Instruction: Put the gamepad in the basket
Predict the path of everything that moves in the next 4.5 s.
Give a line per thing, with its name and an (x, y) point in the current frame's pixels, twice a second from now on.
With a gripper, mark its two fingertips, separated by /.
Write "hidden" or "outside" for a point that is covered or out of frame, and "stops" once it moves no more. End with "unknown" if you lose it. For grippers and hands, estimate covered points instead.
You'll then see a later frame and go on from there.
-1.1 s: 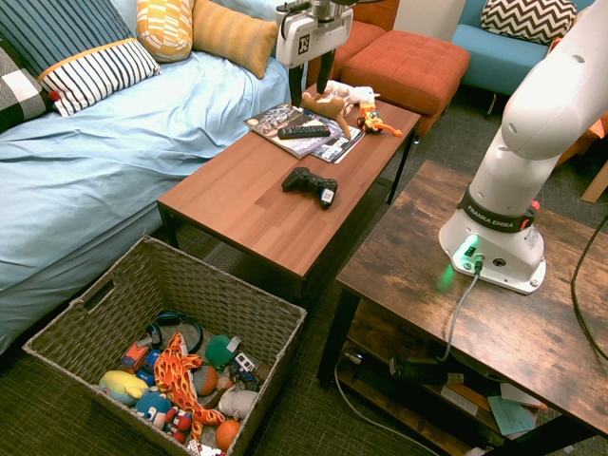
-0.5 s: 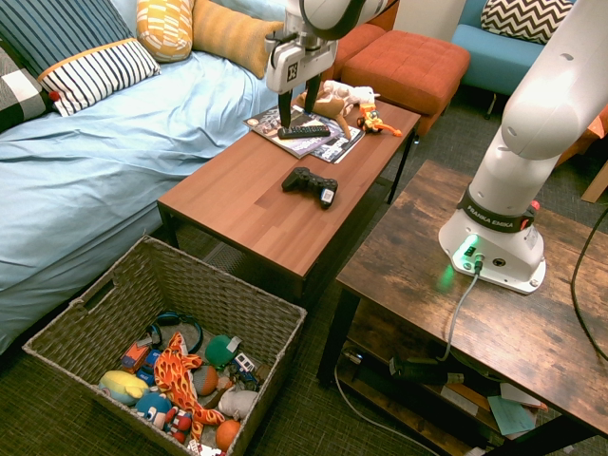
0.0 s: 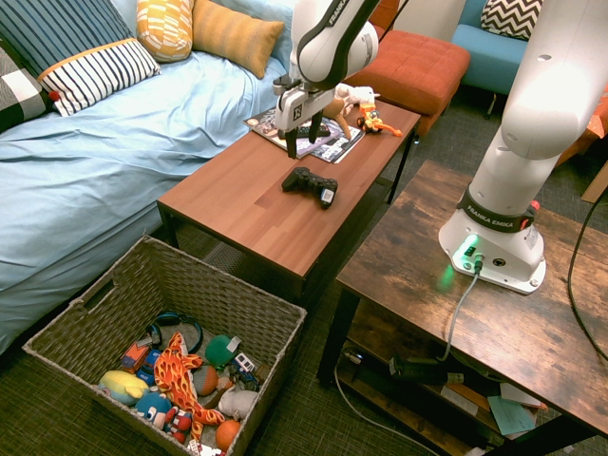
black gamepad: (310, 185) (310, 185) (310, 185) (310, 185) (307, 184) (296, 167) (241, 161) (194, 197) (168, 254) (157, 286)
gripper: (311, 140)/(294, 154) (313, 161)/(296, 174) (317, 175)/(301, 189) (315, 179)/(300, 191) (312, 180)/(301, 189) (300, 164)/(288, 171) (249, 141)/(235, 149) (202, 175)/(185, 186) (167, 254)/(149, 267) (166, 298)/(149, 311)

